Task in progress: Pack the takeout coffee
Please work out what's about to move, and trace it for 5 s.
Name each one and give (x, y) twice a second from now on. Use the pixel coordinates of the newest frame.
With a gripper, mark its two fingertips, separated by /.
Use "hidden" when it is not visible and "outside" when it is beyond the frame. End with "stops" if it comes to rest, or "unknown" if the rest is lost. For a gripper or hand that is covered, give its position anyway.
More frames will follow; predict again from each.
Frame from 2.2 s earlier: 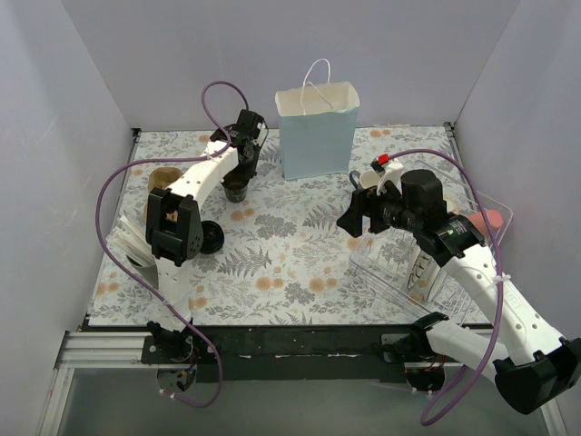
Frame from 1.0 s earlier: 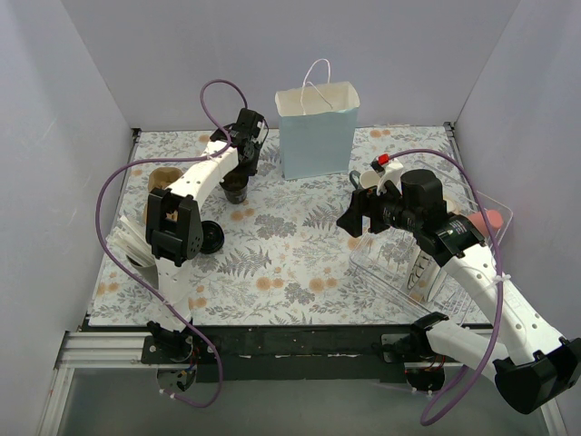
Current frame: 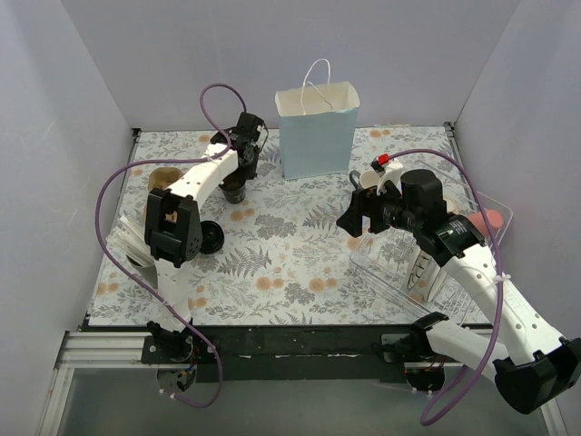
dark translucent cup (inner): (232, 186) (232, 185) (241, 183) (253, 190) (263, 192) (270, 183) (275, 166) (279, 207) (285, 245) (296, 251) (296, 251)
dark translucent cup (outer): (232, 188) (232, 187) (243, 185) (259, 196) (275, 201) (281, 199) (288, 195) stops
robot's left gripper: (241, 177)/(247, 178) (243, 177)/(245, 178) (252, 165)/(253, 165) (259, 183)/(261, 183) (265, 183)/(267, 183) (283, 184)/(285, 185) (278, 161)/(280, 161) (279, 217)/(281, 217) (294, 239)/(296, 240) (294, 233)/(315, 243) (263, 175)/(285, 176)
robot's right gripper: (338, 220)/(361, 211) (338, 220)/(361, 211) (329, 209)/(350, 204) (301, 187)/(313, 191) (292, 184)/(302, 188) (305, 182)/(316, 183) (316, 190)/(329, 191) (338, 197)/(353, 197) (353, 201)/(369, 201) stops

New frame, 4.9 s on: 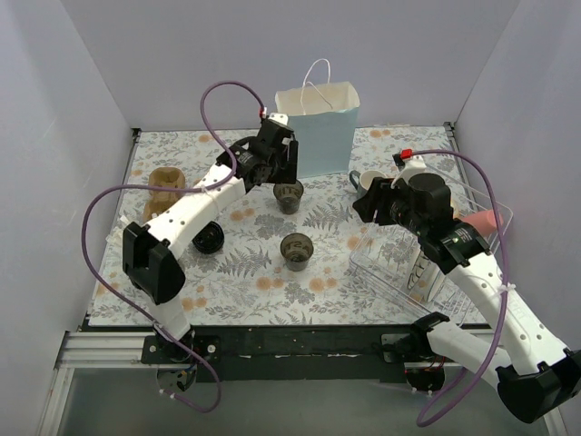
dark translucent cup (outer): (288, 195) (287, 195) (274, 192) (235, 180) stops
robot's left gripper: (267, 174)/(290, 176) (267, 188)/(283, 189) (264, 192)/(266, 192) (217, 179)/(223, 178) (204, 174)/(224, 169) (200, 207)/(220, 201) (211, 231)/(228, 227) (216, 233)/(222, 232) (216, 234)/(220, 233) (216, 226)/(221, 225) (216, 233)/(222, 232)

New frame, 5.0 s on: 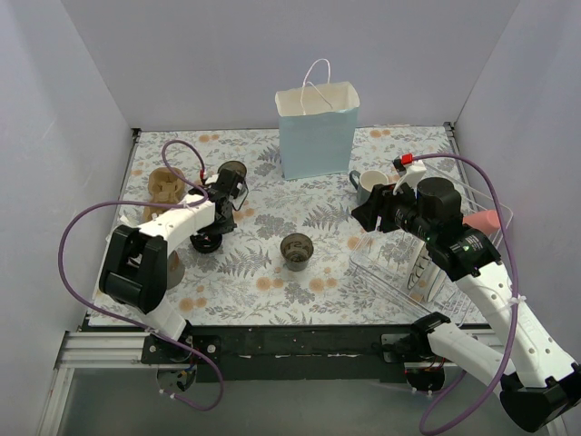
black cup lid: (206, 237) (205, 237) (205, 237) (215, 219) (257, 199) (285, 196) (288, 195) (289, 194) (290, 194) (303, 187) (305, 236)
robot's left gripper: (216, 233)/(222, 232) (216, 233)/(220, 232) (216, 233)/(219, 232) (221, 219)/(224, 218) (271, 193)/(274, 193) (286, 197)/(287, 197) (287, 196)/(287, 197) (286, 197)/(286, 198) (286, 196)/(286, 201) (259, 187)/(281, 187) (215, 191)/(247, 190)
robot's right gripper: (353, 210)/(371, 206) (353, 210)/(371, 206) (354, 211)/(371, 207) (349, 212)/(365, 207) (329, 199)/(339, 192) (315, 199)/(318, 193) (303, 195)/(305, 189) (293, 192)/(294, 188) (294, 188)/(294, 188) (318, 183)/(318, 183) (317, 228)/(317, 228)

